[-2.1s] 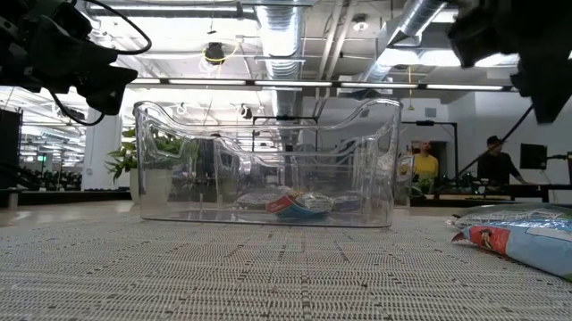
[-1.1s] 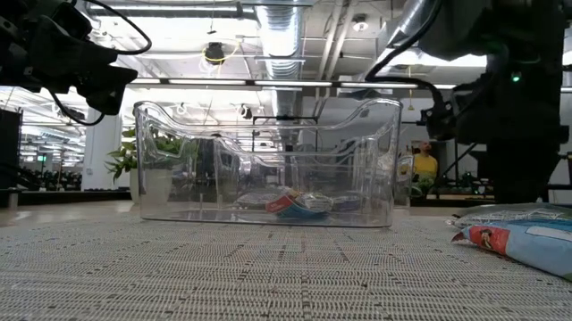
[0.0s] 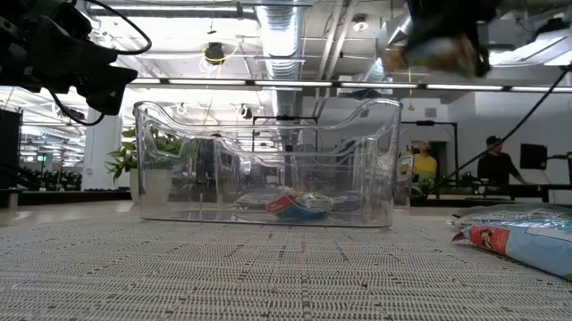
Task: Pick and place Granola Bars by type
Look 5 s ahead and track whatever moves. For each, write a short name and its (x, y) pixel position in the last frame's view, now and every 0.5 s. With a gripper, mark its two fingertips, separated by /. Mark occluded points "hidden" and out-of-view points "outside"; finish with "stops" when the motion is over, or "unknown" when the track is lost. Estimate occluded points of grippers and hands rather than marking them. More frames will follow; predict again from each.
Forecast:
blue and orange granola bar: (431, 57) (404, 69) (377, 80) (363, 119) (362, 131) (358, 158) (350, 195) stops
robot's right gripper: (402, 53)/(404, 60) outside/(382, 2) (358, 42)/(360, 47) (353, 110)/(357, 112) (353, 115)/(357, 116) (353, 118)/(365, 122) (352, 109)/(365, 114) (365, 45)/(363, 69) outside outside/(524, 10) (513, 137)/(527, 159)

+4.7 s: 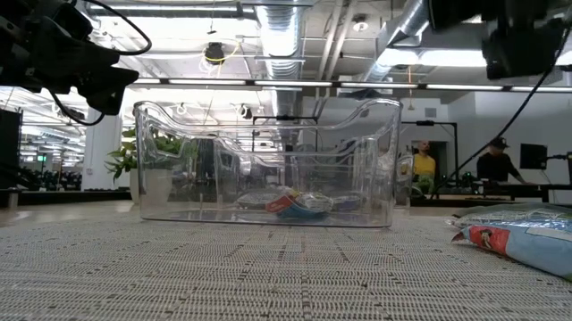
light blue and red granola bar: (522, 219) (527, 216) (531, 214) (525, 194) (515, 169) hidden (313, 16) (312, 20) (322, 66) (314, 115) (287, 148)
robot's right gripper: (525, 28)/(521, 77) (506, 180)/(524, 195) (511, 223)/(532, 232) (522, 225)/(527, 227) (443, 54)/(444, 67) outside outside (301, 23)/(303, 30) (312, 50)/(313, 55) (315, 95)/(315, 99) (315, 90)/(316, 103)

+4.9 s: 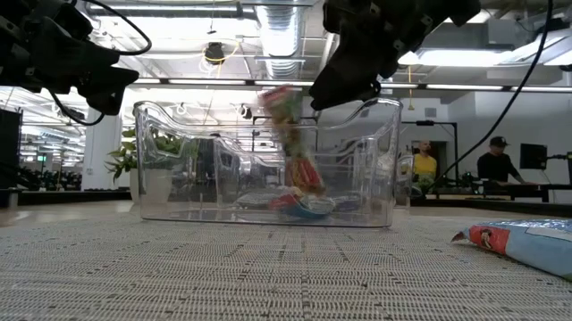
light blue and red granola bar: (293, 143) (262, 171) (231, 199) (225, 204) stops
light blue and red granola bar: (531, 246) (531, 246) (531, 246) (531, 246) (531, 246) (531, 246) (531, 246) (531, 246) (525, 234) (518, 220) (395, 105)
robot's right gripper: (315, 92)/(316, 102) (322, 47)/(326, 73) outside outside outside (562, 113)/outside (565, 187)/outside (538, 201)/outside (545, 230)/outside (560, 236)/outside (450, 105)/(455, 122)

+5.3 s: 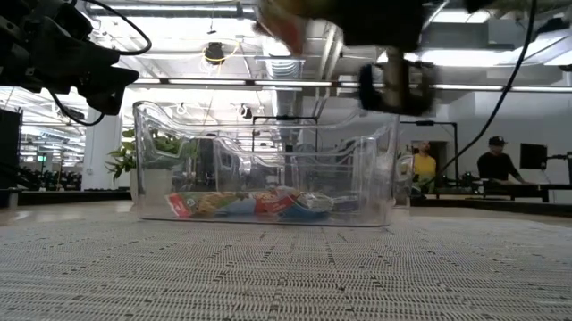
light blue and red granola bar: (295, 13) hidden (268, 3) (282, 84) (297, 166) (283, 185) stops
robot's right gripper: outside/(300, 6) outside outside (305, 52)/(306, 57) (309, 59)/(315, 79) outside/(364, 40) outside outside outside outside outside

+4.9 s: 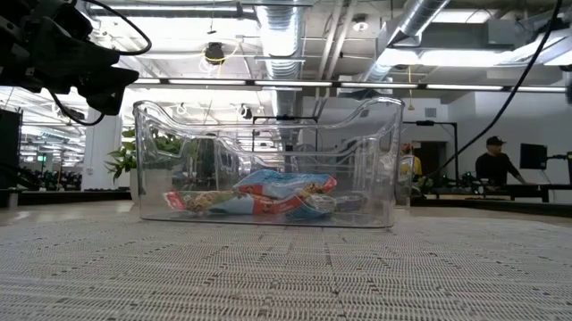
light blue and red granola bar: hidden hidden hidden (304, 9) (300, 30) (307, 103) (275, 177) (262, 196) stops
robot's right gripper: outside outside outside outside (288, 10)/(288, 13) (300, 113)/(301, 116) (309, 110)/(309, 126) (308, 20)/(309, 50) outside outside outside

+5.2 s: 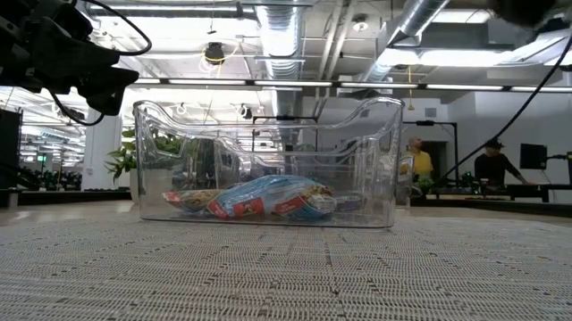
blue granola bar: hidden hidden hidden hidden hidden hidden (509, 43) hidden hidden hidden (359, 105)
robot's right gripper: outside outside outside outside outside outside (464, 6)/(464, 20) outside (348, 32)/(349, 38) (363, 90)/(366, 92) (350, 100)/(355, 102)

